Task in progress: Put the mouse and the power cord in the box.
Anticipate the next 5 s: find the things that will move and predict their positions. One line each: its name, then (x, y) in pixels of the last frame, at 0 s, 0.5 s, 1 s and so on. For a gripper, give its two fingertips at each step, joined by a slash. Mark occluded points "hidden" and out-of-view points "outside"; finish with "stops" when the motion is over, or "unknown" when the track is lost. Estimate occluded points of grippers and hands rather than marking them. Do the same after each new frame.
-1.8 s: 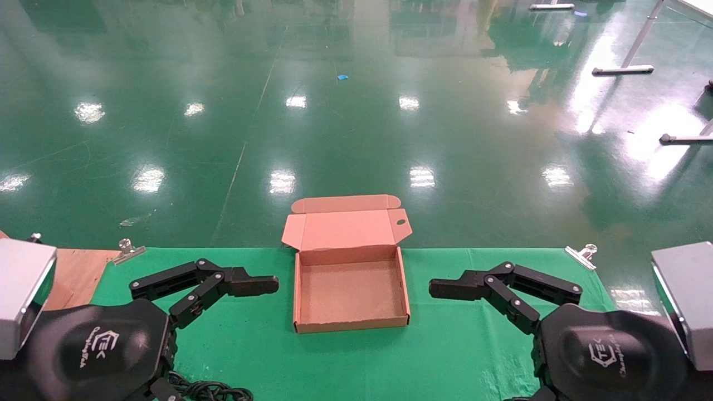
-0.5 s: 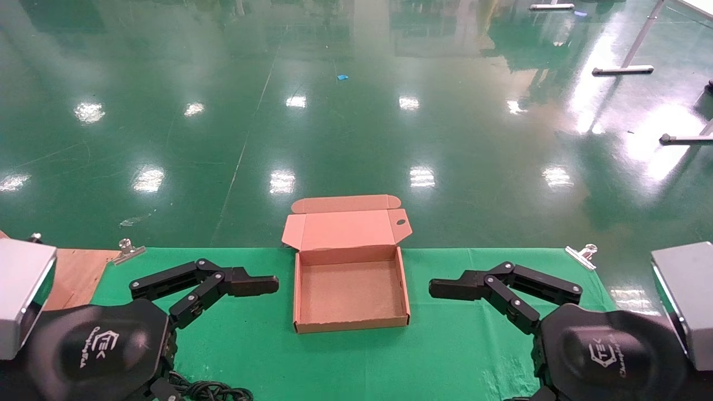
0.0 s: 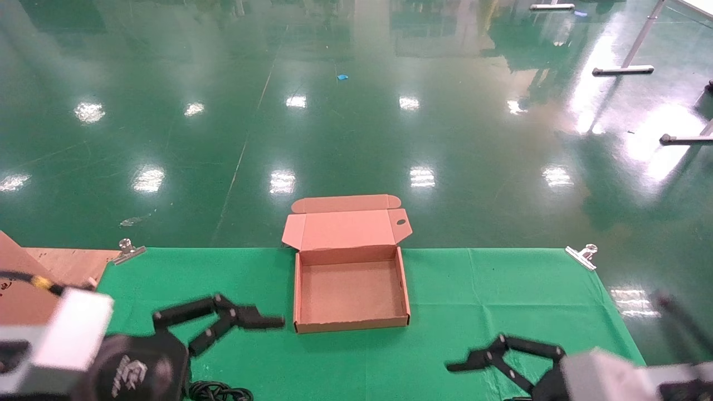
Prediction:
black bundled power cord: (203, 394) (203, 394) (203, 394) (203, 394) (203, 394) (203, 394) (203, 394) (203, 395) (203, 390) (193, 355) (189, 307)
black wired mouse: hidden hidden hidden hidden hidden hidden hidden hidden hidden (546, 358) (479, 300)
robot's left gripper: outside/(275, 339) outside/(249, 362) outside/(213, 371) outside/(208, 375) outside/(210, 369) outside/(210, 369) outside/(209, 375) outside/(209, 391) outside/(206, 390) (192, 367)/(197, 357) (188, 307)/(193, 297)
robot's right gripper: outside/(455, 395) outside/(504, 395) outside/(533, 378) outside/(532, 375) outside/(531, 379) outside/(530, 377) outside/(535, 383) outside/(542, 397) outside (528, 366)/(526, 362) (487, 294)/(485, 290)

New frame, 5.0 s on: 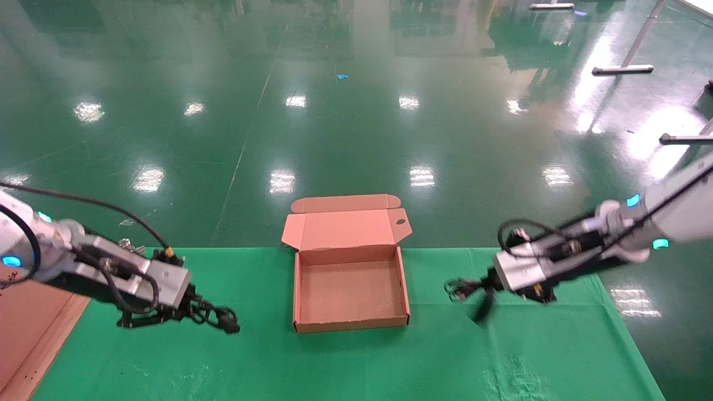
black bundled power cord: (189, 307) (240, 237) (280, 207) (313, 220) (335, 241) (350, 259) (365, 276) (371, 287) stops
black wired mouse: (479, 300) (422, 257) (406, 239) (413, 229) (420, 232) (426, 250) (433, 267) (421, 264) (377, 271) (349, 262) (354, 267)
robot's left gripper: (188, 307)/(193, 297) (231, 239)/(235, 228) (270, 210)/(274, 200) (304, 225)/(308, 216) (341, 231)/(343, 223) (352, 264)/(353, 256) (355, 269)/(357, 259) (347, 259)/(348, 237) (295, 253)/(293, 212) (225, 273)/(218, 225) (218, 271)/(208, 223)
robot's right gripper: (487, 294)/(485, 290) (428, 238)/(426, 234) (397, 221)/(396, 217) (418, 212)/(417, 208) (447, 228)/(445, 224) (457, 250)/(455, 246) (448, 259)/(446, 255) (422, 252)/(420, 249) (375, 255)/(373, 251) (351, 246)/(350, 243) (351, 258)/(350, 254)

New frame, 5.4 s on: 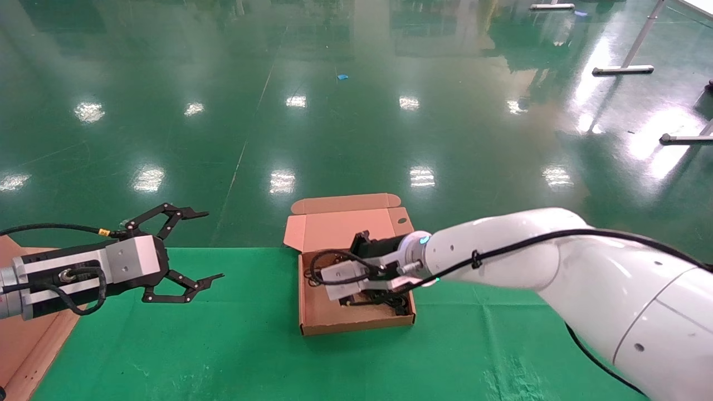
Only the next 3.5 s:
black wired mouse: (364, 275) (370, 276) (375, 278) stops
robot's left gripper: (217, 270)/(208, 223) (217, 270)/(207, 223) (217, 270)/(208, 223) (235, 272)/(222, 222) (257, 280)/(242, 224) (268, 305)/(256, 237) (268, 361)/(264, 273) outside/(266, 301)
robot's right gripper: (352, 278)/(351, 275) (361, 287)/(359, 283) (363, 291)/(358, 277) (359, 323)/(354, 290) (344, 358)/(350, 309) (348, 363)/(362, 306) (390, 380)/(400, 303) outside/(444, 323)

